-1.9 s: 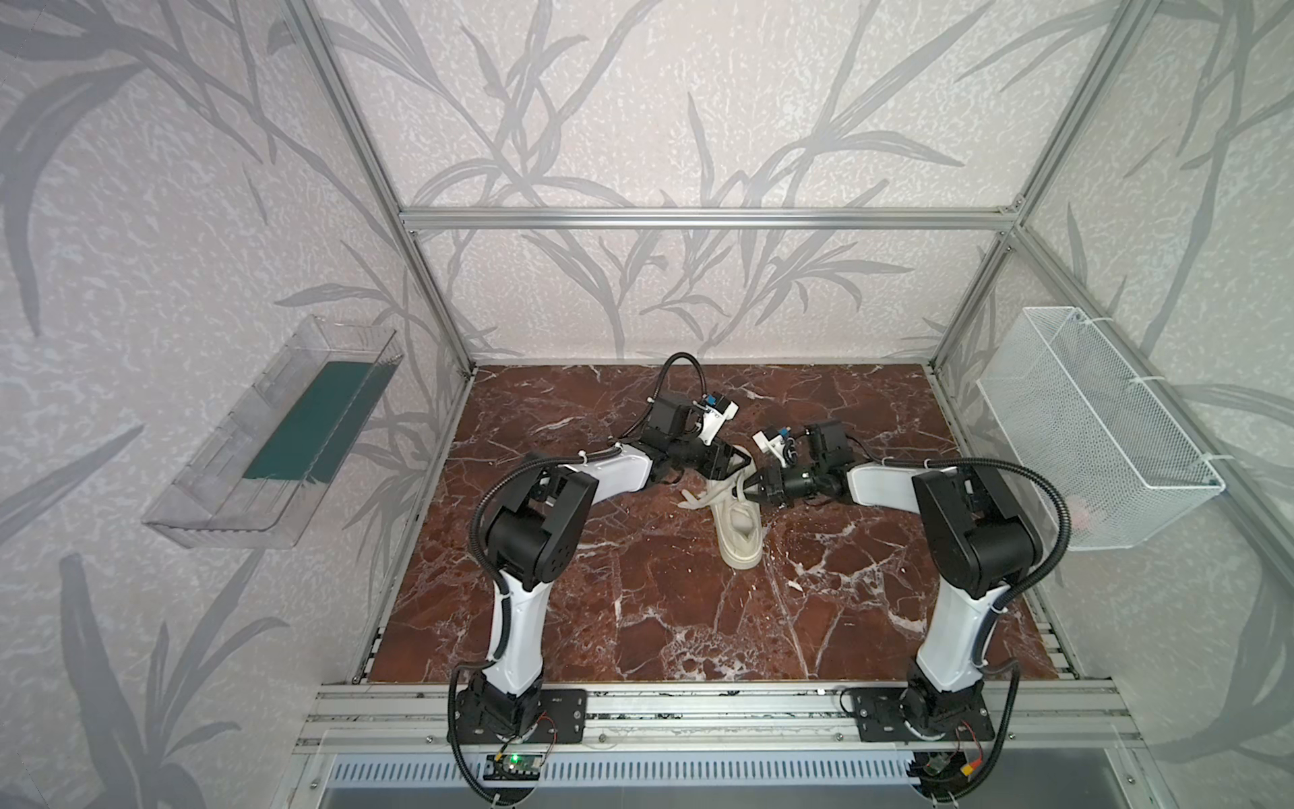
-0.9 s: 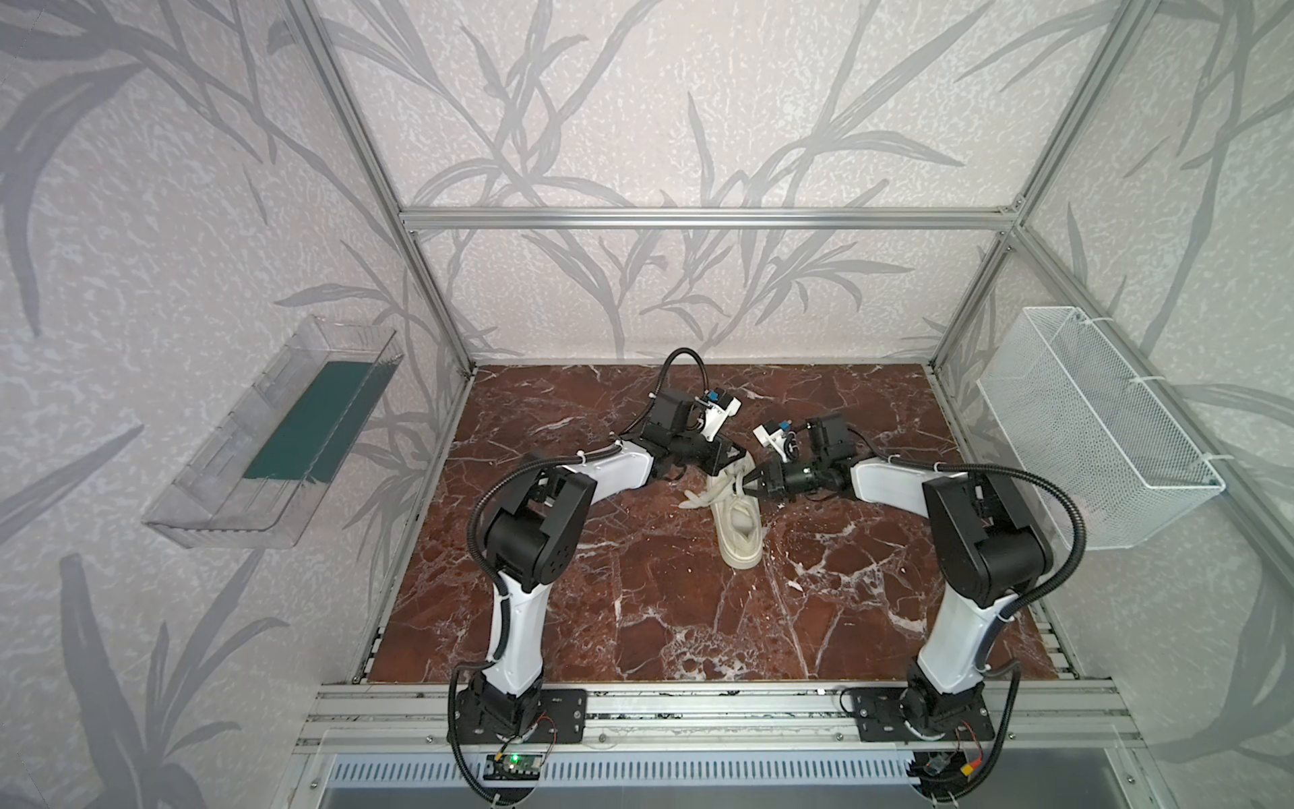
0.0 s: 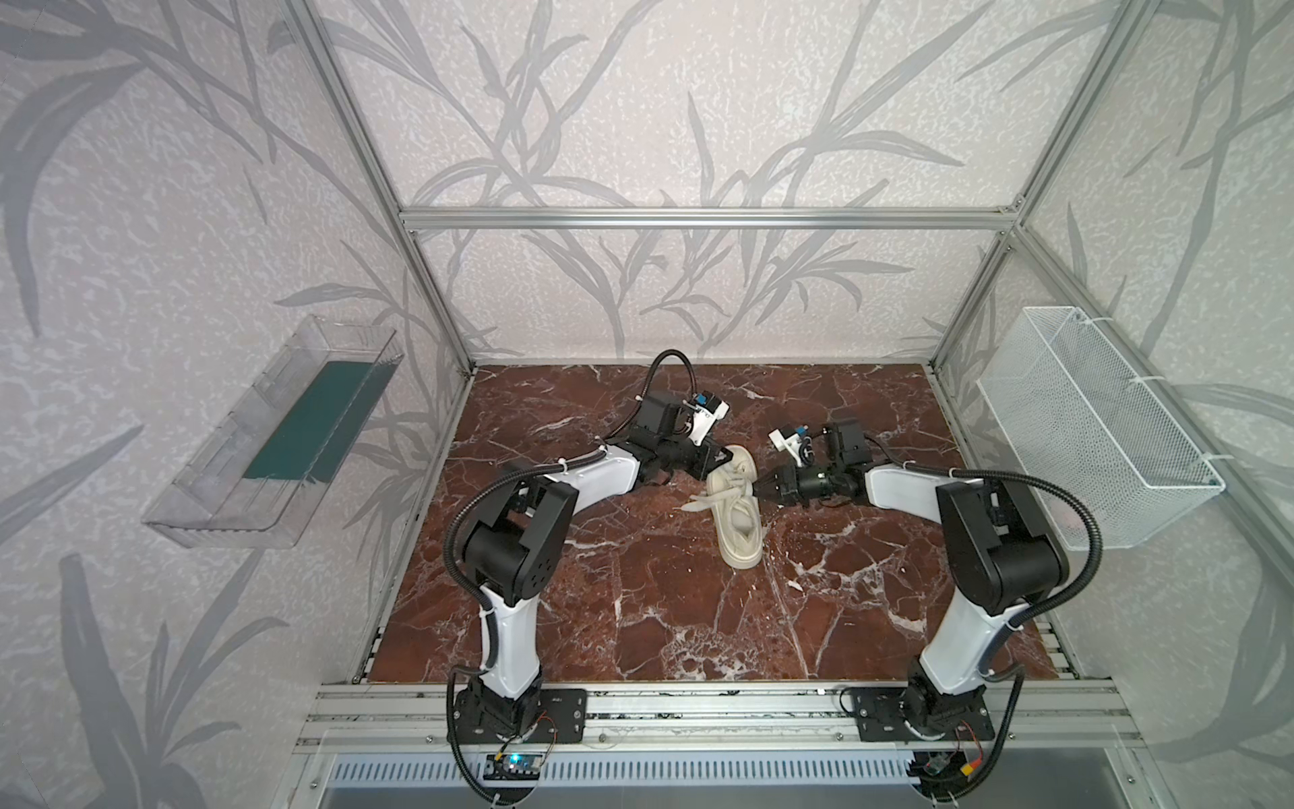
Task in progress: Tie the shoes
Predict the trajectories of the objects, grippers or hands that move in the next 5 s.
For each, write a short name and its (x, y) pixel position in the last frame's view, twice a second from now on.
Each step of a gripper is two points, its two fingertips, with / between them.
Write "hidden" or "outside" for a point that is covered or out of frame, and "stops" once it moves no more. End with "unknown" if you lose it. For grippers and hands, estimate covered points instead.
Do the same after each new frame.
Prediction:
robot's right gripper: (748, 490)/(749, 491) (756, 496)/(757, 496) (765, 501)/(766, 502) (773, 505)/(773, 506) (771, 514)/(776, 520) (776, 478)/(787, 477) (753, 493)/(765, 488) (760, 483)/(771, 479) (747, 480)/(758, 476) (740, 491)/(749, 486) (739, 491)/(740, 491)

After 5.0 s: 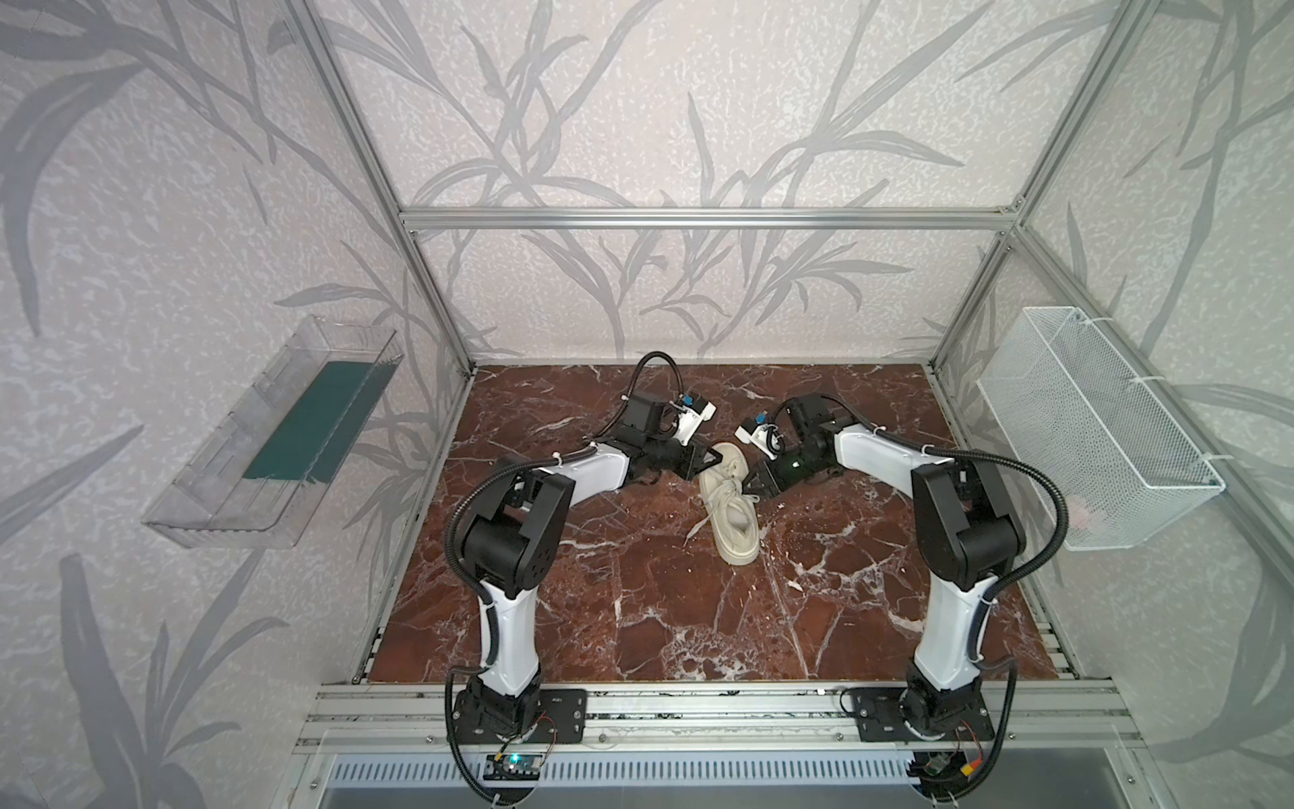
robot's left gripper: (724, 458)/(724, 458) (719, 464)/(719, 464) (716, 464)/(716, 464) (713, 466)/(713, 466) (714, 465)/(714, 465) (715, 463)/(715, 463) (715, 463)/(715, 463) (714, 465)/(714, 465) (711, 468)/(711, 468) (709, 472)/(709, 472) (703, 478)/(703, 478)
robot's right gripper: (739, 491)/(740, 491) (748, 493)/(749, 493) (758, 498)/(759, 497) (761, 497)/(762, 497) (744, 507)/(750, 506) (735, 501)/(740, 499) (733, 496)/(734, 496) (748, 493)/(749, 493) (757, 496)/(759, 496) (768, 499)/(770, 499) (771, 499)/(773, 500)

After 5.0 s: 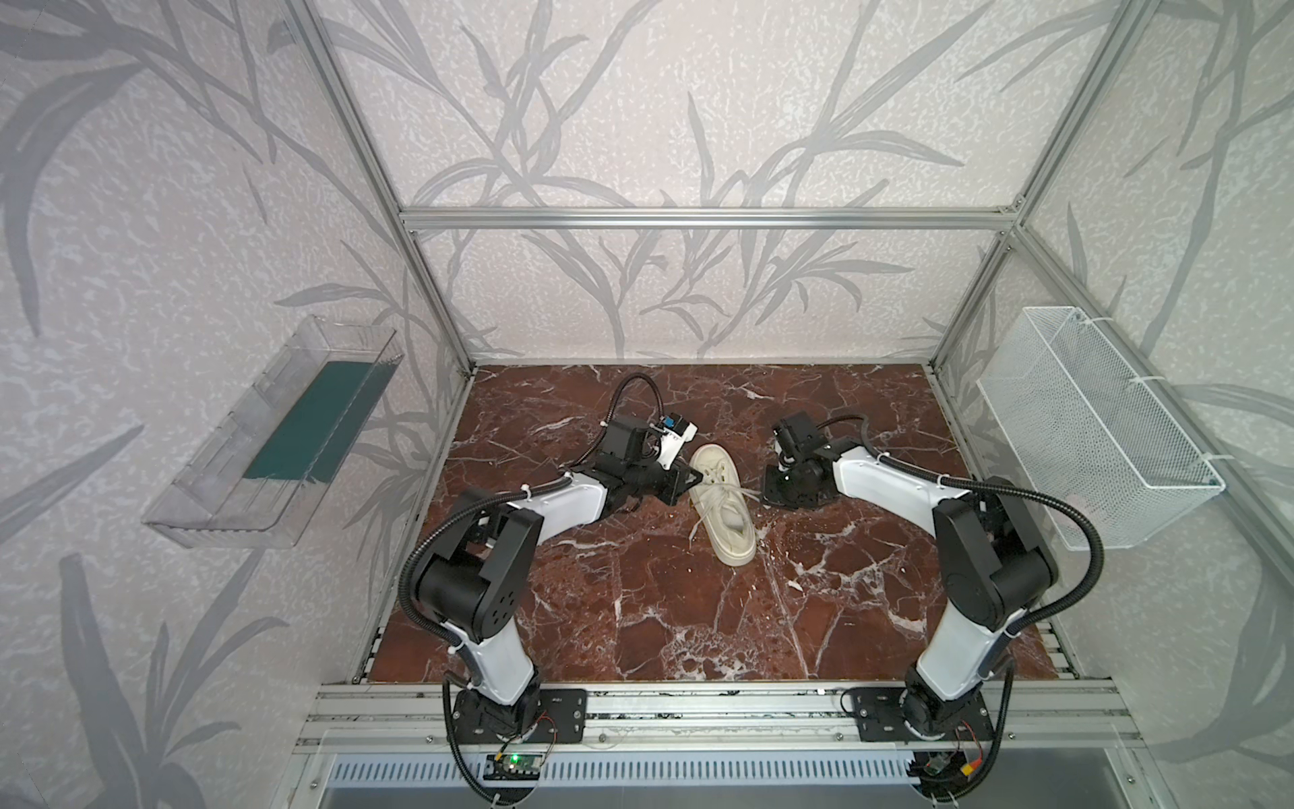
robot's left gripper: (703, 478)/(703, 478) (699, 478)/(699, 478) (696, 480)/(696, 480) (696, 480)/(696, 480) (692, 477)/(704, 485) (680, 479)/(697, 492) (670, 510)/(687, 525) (675, 521)/(691, 538) (687, 523)/(697, 534) stops
robot's right gripper: (771, 499)/(773, 500) (774, 500)/(775, 501) (777, 500)/(779, 501) (779, 499)/(781, 499) (773, 486)/(792, 492) (788, 488)/(813, 497) (743, 516)/(767, 528) (721, 520)/(743, 533) (729, 493)/(751, 497) (719, 477)/(737, 462) (698, 487)/(708, 462)

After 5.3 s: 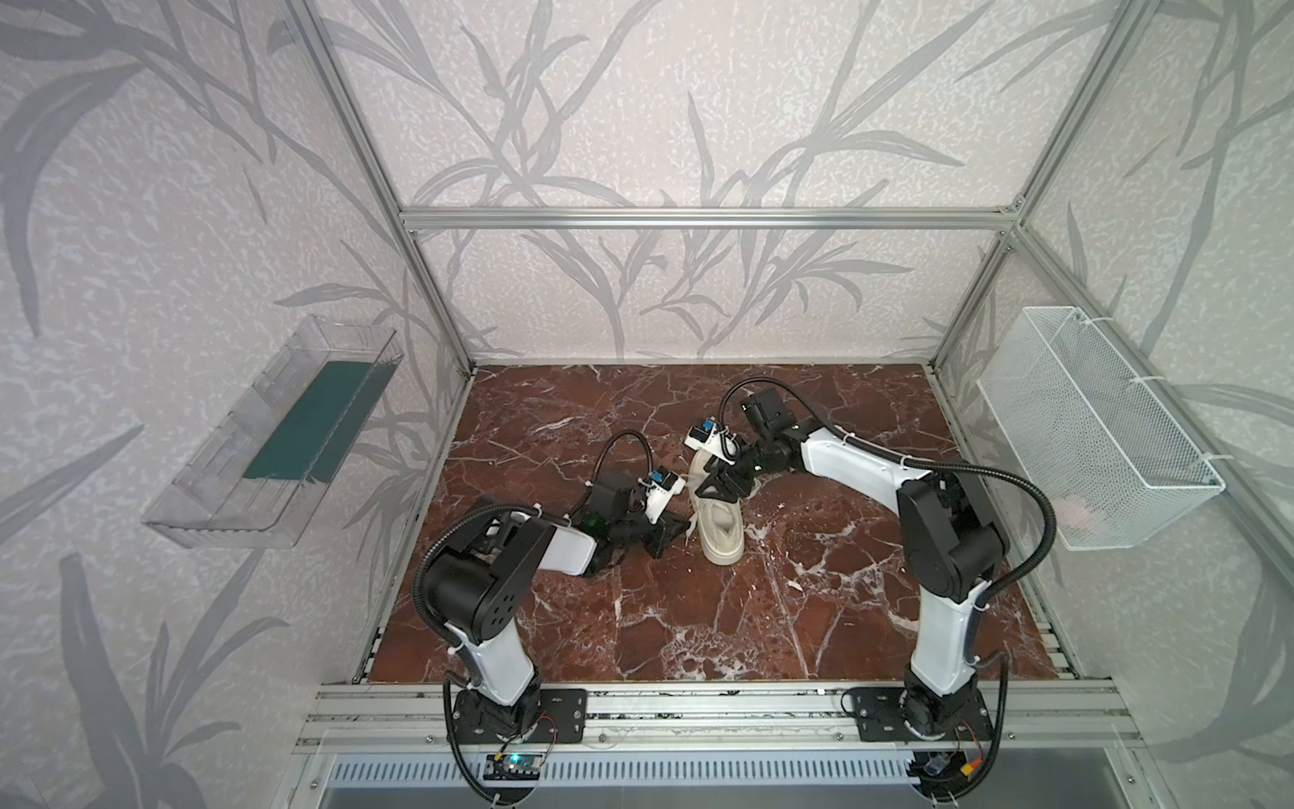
robot's left gripper: (692, 528)/(692, 528) (693, 514)/(693, 514) (691, 494)/(691, 494) (694, 487)/(694, 487) (694, 485)/(694, 485) (697, 478)/(697, 478) (705, 469)/(705, 469) (707, 467)/(707, 467) (707, 466)/(707, 466) (692, 458)/(704, 471) (673, 463)/(690, 479)
robot's right gripper: (698, 494)/(706, 471) (693, 495)/(700, 473) (701, 481)/(710, 464) (707, 457)/(712, 454) (692, 472)/(693, 471) (696, 480)/(697, 479) (708, 462)/(714, 459) (704, 464)/(712, 462) stops

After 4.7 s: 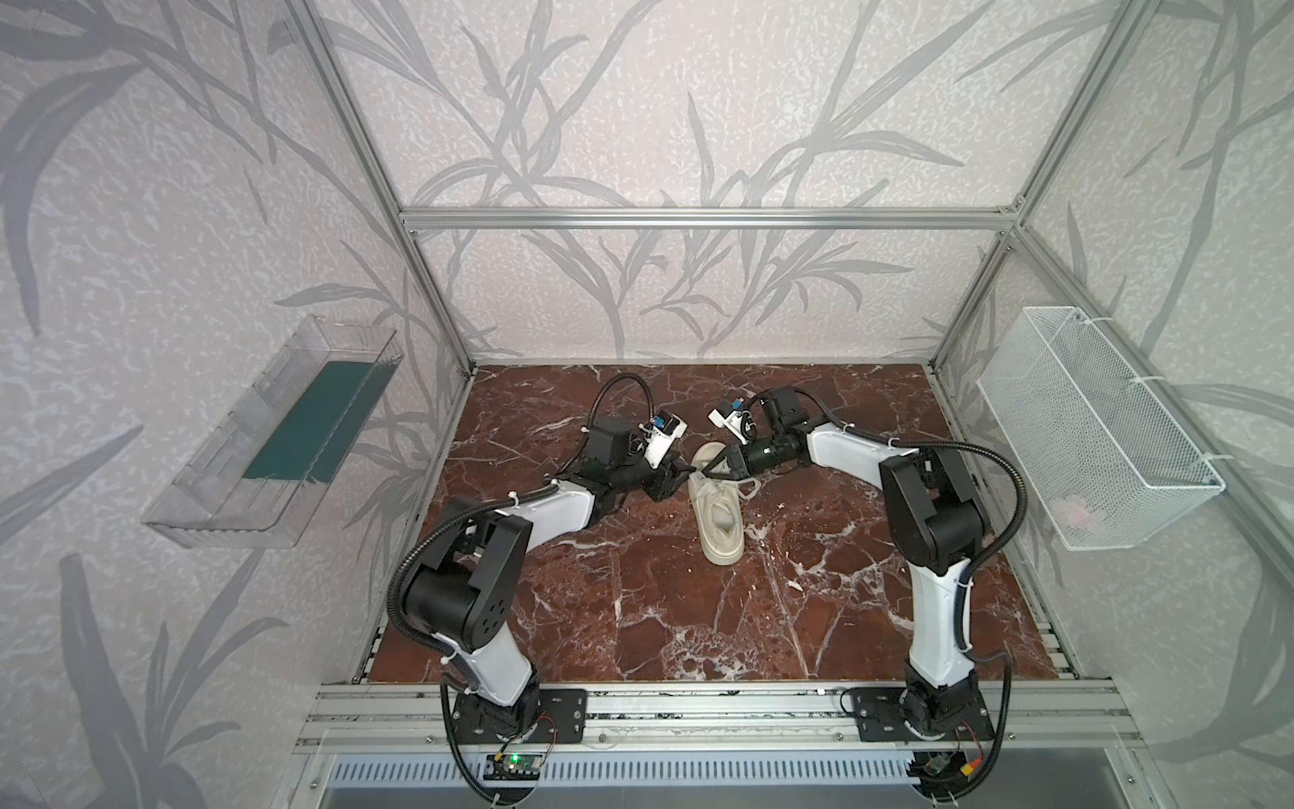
robot's left gripper: (682, 456)/(697, 472) (673, 466)/(691, 482) (666, 451)/(684, 464) (679, 467)/(695, 481) (695, 478)/(699, 481) stops
robot's right gripper: (704, 473)/(704, 473) (704, 474)/(704, 473) (704, 474)/(704, 474) (704, 474)/(705, 474) (704, 475)/(705, 474) (717, 473)/(717, 473) (742, 470)/(743, 470) (755, 470)/(756, 470) (764, 474)/(765, 474) (761, 479)/(767, 482) (777, 473)/(786, 478)

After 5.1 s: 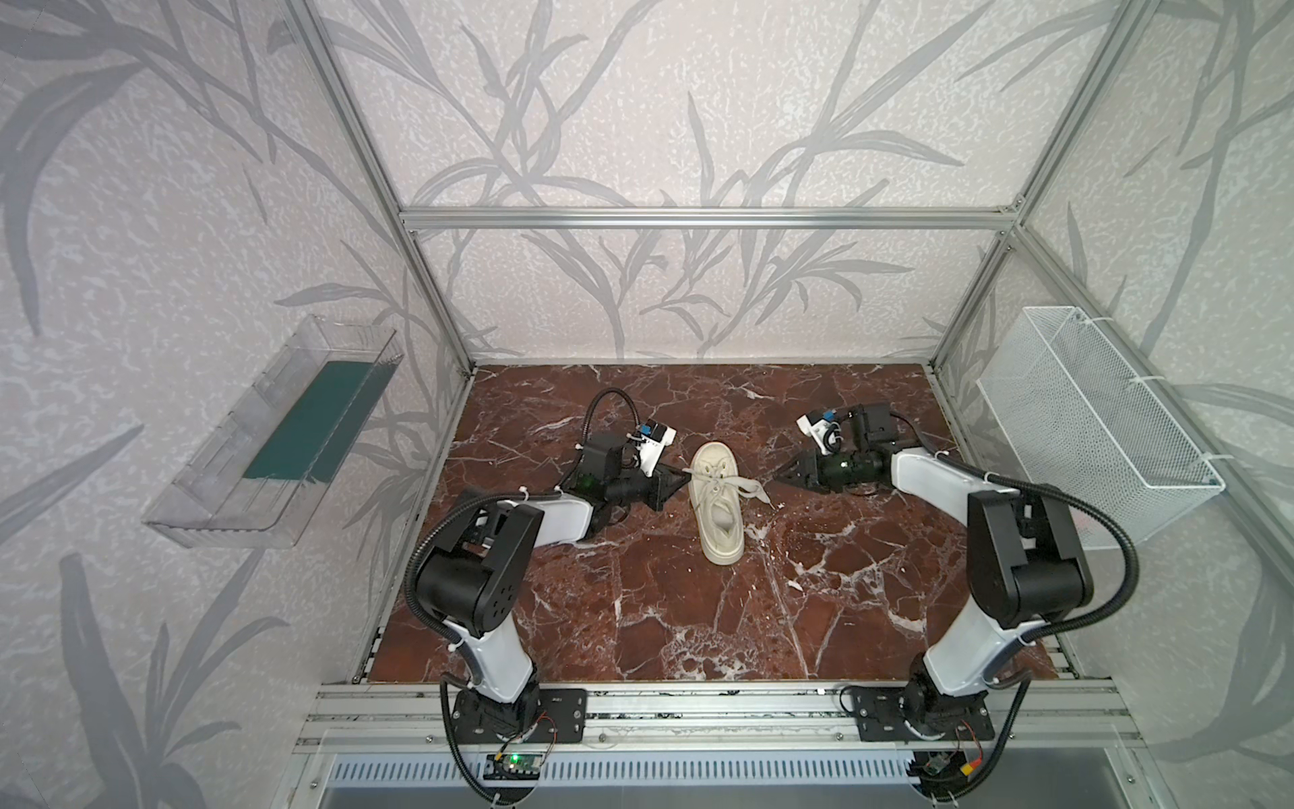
robot's left gripper: (692, 478)/(692, 478) (692, 479)/(692, 479) (692, 479)/(692, 479) (691, 480)/(691, 480) (683, 484)/(683, 484) (678, 483)/(678, 483) (677, 482)/(677, 482) (677, 482)/(677, 482) (680, 479)/(680, 479) (672, 472)/(681, 477) (660, 464)/(677, 473)
robot's right gripper: (773, 477)/(782, 480) (738, 488)/(744, 486) (726, 489)/(734, 485) (727, 490)/(728, 489) (731, 490)/(731, 490) (737, 497)/(738, 497) (741, 502)/(742, 501) (744, 503)/(745, 503) (749, 506)/(750, 506) (746, 509)/(753, 507) (751, 506)/(762, 504)

